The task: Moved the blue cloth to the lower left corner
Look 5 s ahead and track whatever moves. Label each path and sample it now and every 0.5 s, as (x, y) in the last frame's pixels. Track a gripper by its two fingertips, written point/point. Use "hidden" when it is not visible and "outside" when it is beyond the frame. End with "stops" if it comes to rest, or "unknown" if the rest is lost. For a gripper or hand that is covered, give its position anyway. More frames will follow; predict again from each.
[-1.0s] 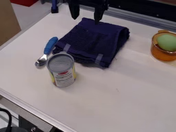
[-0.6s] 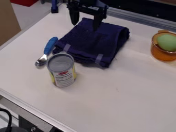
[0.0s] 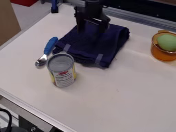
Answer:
dark blue folded cloth: (92, 42) (92, 42) (93, 42) (93, 42) (94, 43) (96, 46) (97, 47) (101, 50) (107, 56) (114, 64) (118, 71)
black robot gripper: (80, 34)/(99, 40) (84, 40)/(102, 46) (88, 42)/(100, 47) (91, 42)/(99, 46) (94, 43)/(99, 47) (96, 46)/(101, 50) (97, 47)/(102, 52) (101, 50)/(105, 55) (107, 55)/(111, 59) (113, 62)/(117, 67) (118, 70)/(122, 75)

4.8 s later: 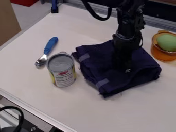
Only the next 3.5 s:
dark blue folded cloth: (116, 68) (122, 77) (129, 87) (136, 93) (142, 100) (144, 104) stops
black robot gripper: (116, 66)/(120, 71) (121, 75)/(126, 81) (128, 85)/(133, 91) (135, 92)/(139, 98) (140, 99)/(146, 106) (138, 97)/(150, 107) (128, 82)/(150, 101) (115, 64)/(140, 76)

